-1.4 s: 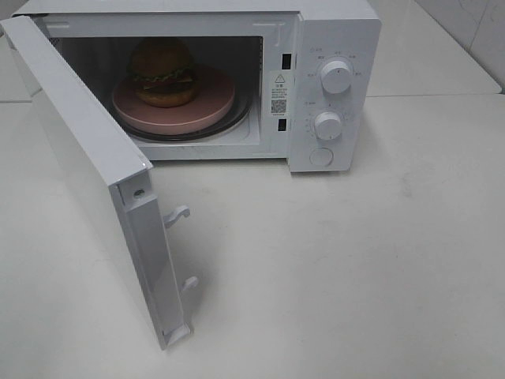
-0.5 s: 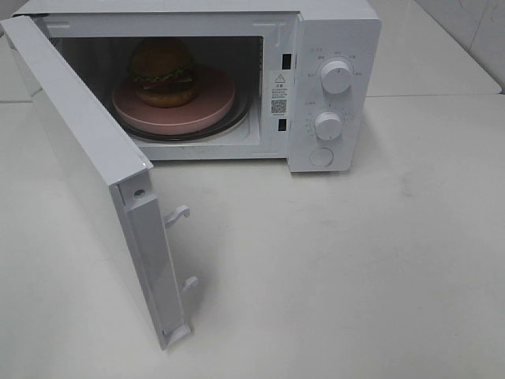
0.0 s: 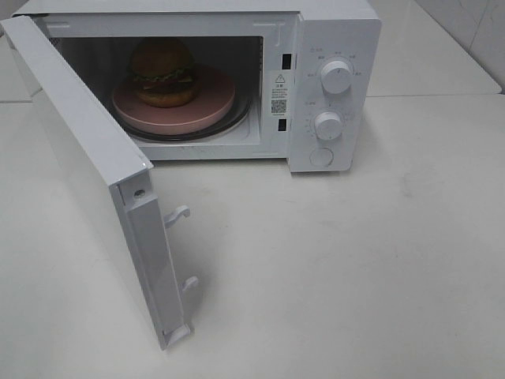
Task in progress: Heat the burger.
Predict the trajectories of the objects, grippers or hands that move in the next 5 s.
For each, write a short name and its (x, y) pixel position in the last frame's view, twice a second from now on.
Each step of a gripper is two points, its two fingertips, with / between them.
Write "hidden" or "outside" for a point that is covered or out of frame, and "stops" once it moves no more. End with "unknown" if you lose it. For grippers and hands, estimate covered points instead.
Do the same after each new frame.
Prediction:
white microwave door: (90, 160) (90, 160) (90, 160) (90, 160) (90, 160) (90, 160) (90, 160) (90, 160) (116, 154) (151, 128) (162, 110)
left gripper: outside outside outside outside outside outside outside (10, 121)/(24, 161) (52, 126)/(65, 164) (123, 116)/(138, 151) (189, 95)/(210, 125)

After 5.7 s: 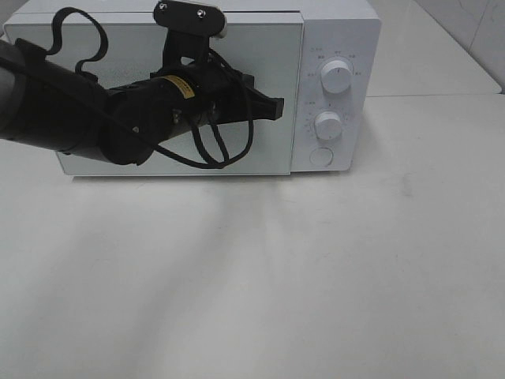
left gripper: (253, 83)/(282, 107) (262, 78)/(291, 100) (220, 94)/(257, 114) (140, 216)/(213, 244) (2, 167)/(80, 178) outside outside outside outside outside outside

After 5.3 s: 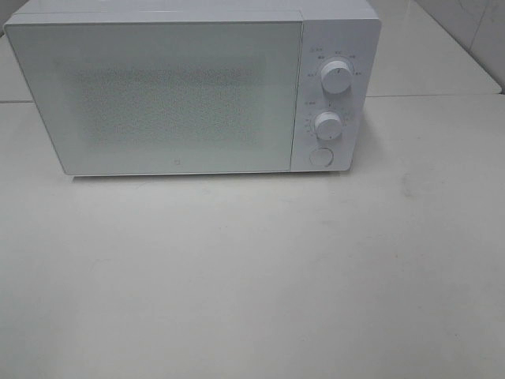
right gripper: outside outside outside (486, 44)/(503, 63) (460, 17)/(502, 28) (436, 55)/(485, 77) (383, 126)/(436, 135) (358, 137)/(409, 142) (320, 132)/(371, 135) (304, 124)/(354, 127) (304, 119)/(352, 123)

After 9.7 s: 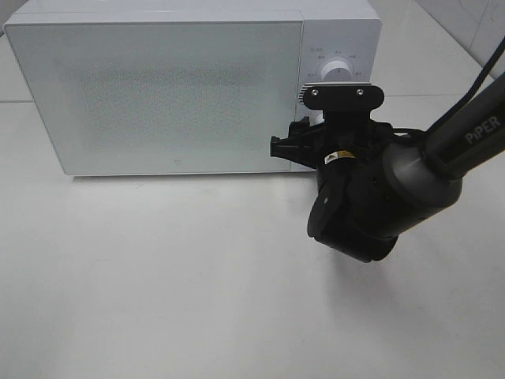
right gripper: (304, 121)/(351, 121) (306, 120)/(350, 121) (309, 119)/(349, 122) (315, 118)/(340, 122) (315, 118)/(340, 122) (317, 116)/(339, 126) (322, 113)/(336, 131) (327, 111)/(330, 134) (330, 111)/(326, 135) (332, 111)/(323, 134) (333, 111)/(322, 135)

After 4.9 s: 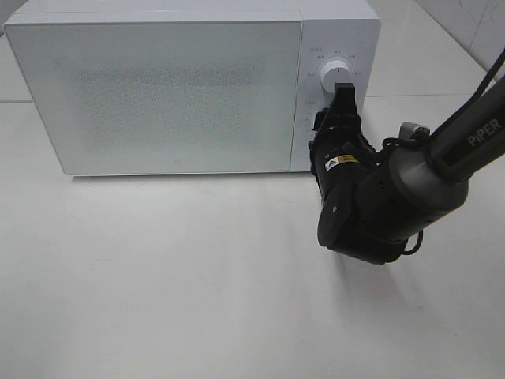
right gripper: (333, 111)/(322, 133) (333, 108)/(322, 141) (347, 103)/(342, 157) (331, 107)/(323, 145) (331, 144)/(326, 178) (347, 187)/(348, 221) (357, 213)/(361, 247) outside outside outside outside

